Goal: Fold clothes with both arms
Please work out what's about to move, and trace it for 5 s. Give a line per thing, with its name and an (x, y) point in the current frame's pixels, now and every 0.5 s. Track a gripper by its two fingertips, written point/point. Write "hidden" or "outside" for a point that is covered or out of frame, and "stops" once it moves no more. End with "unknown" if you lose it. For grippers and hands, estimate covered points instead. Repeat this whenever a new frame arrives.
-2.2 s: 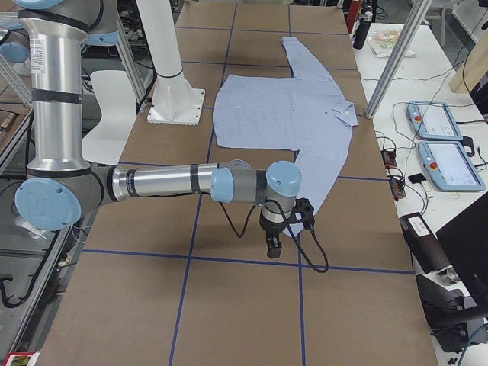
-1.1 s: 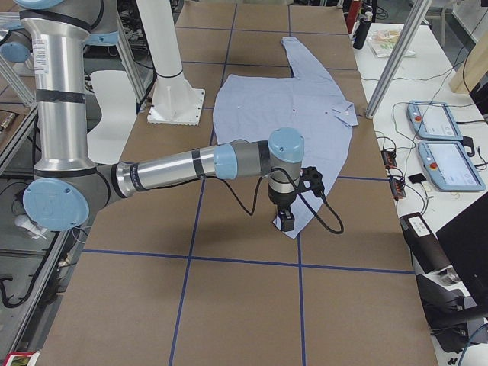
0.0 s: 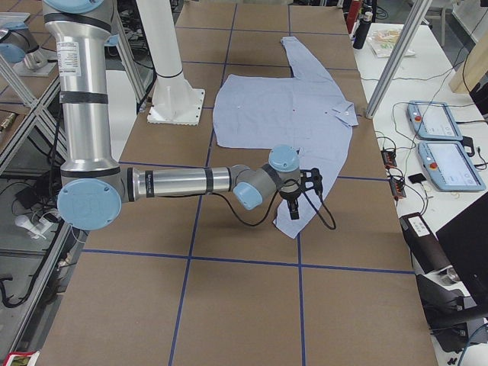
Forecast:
light blue shirt: (291, 122) (291, 122) (291, 122) (291, 122) (291, 122) (291, 122) (291, 121) (291, 120) (290, 116) (288, 113) (287, 111)
robot's right gripper: (292, 194)/(295, 216) (284, 206)/(286, 225) (281, 213)/(282, 229) (279, 213)/(280, 228) (278, 215)/(279, 229) (278, 218)/(279, 227) (278, 221)/(278, 222) (285, 201)/(285, 202) (304, 147)/(304, 147) (312, 101)/(312, 101) (315, 77)/(315, 77)

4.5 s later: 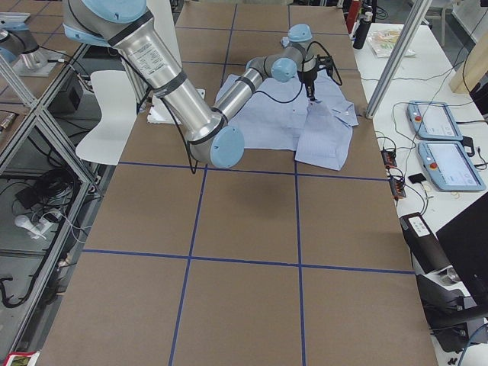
robot's left gripper: outside outside outside outside outside outside (290, 0)/(286, 5) (289, 14)/(287, 20) (288, 22)/(287, 28) (286, 31)/(285, 37) (285, 36)/(283, 42)
robot's right gripper: (313, 100)/(313, 100) (315, 77)/(315, 77) (304, 77)/(304, 77) (300, 72)/(300, 76) (303, 57)/(303, 66) (311, 69)/(312, 81) (306, 102)/(312, 115) (302, 129)/(310, 144) (299, 140)/(307, 156) stops

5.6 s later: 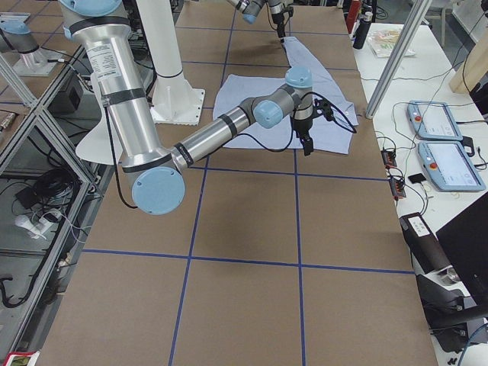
robot's left gripper: (284, 38)/(282, 43) (283, 40)/(283, 43) (283, 42)/(283, 42) (282, 41)/(282, 42) (288, 40)/(288, 41) (299, 43)/(299, 43) (302, 65)/(302, 65) (301, 83)/(301, 83) (287, 101)/(287, 101) (281, 112)/(281, 113) (274, 107)/(277, 115)

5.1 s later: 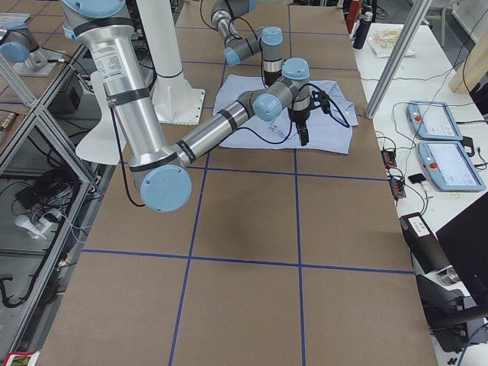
robot's left gripper: (273, 105)/(275, 114) (262, 83)/(261, 90) (251, 66)/(250, 73) (237, 65)/(236, 72) (233, 68)/(232, 75) (232, 72)/(231, 79) stops
robot's right gripper: (299, 129)/(305, 146) (280, 112)/(282, 129) (250, 114)/(248, 130) (230, 120)/(228, 135) stops

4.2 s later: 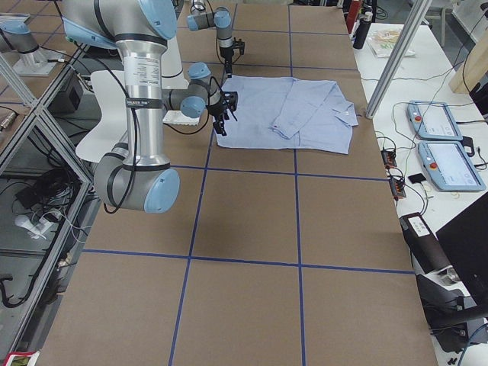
robot's right gripper: (228, 121)/(225, 135) (227, 121)/(225, 135) (228, 121)/(225, 135) (227, 121)/(225, 135) (226, 122)/(224, 136) (224, 123)/(221, 138) (222, 127)/(219, 142) (221, 135)/(218, 144) (219, 140)/(217, 148) (218, 142)/(217, 145) (218, 141)/(218, 141)

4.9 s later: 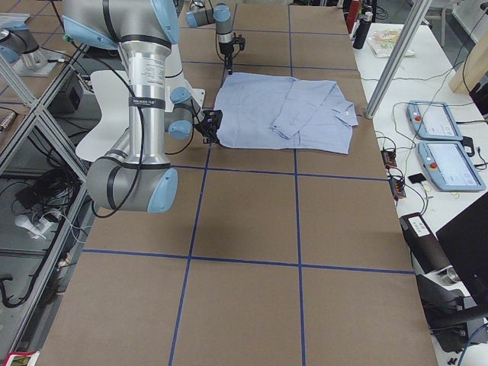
light blue shirt: (283, 113) (273, 109) (263, 105) (262, 104) (269, 105) (273, 106) (275, 107) stops
robot's left gripper: (231, 75)/(231, 75) (222, 60)/(222, 60) (207, 33)/(207, 33) (237, 55)/(237, 55) (263, 49)/(263, 49) (274, 53)/(274, 53) (285, 64)/(285, 64) (292, 67)/(292, 68) (293, 64)/(293, 64) (293, 62)/(293, 62) (292, 67)/(292, 67)
robot's right gripper: (218, 143)/(218, 143) (215, 120)/(215, 120) (204, 97)/(204, 97) (233, 103)/(233, 103) (265, 104)/(265, 104) (280, 105)/(280, 105) (295, 115)/(295, 115) (305, 115)/(305, 115) (313, 99)/(313, 99) (311, 100)/(311, 100) (302, 119)/(302, 120)

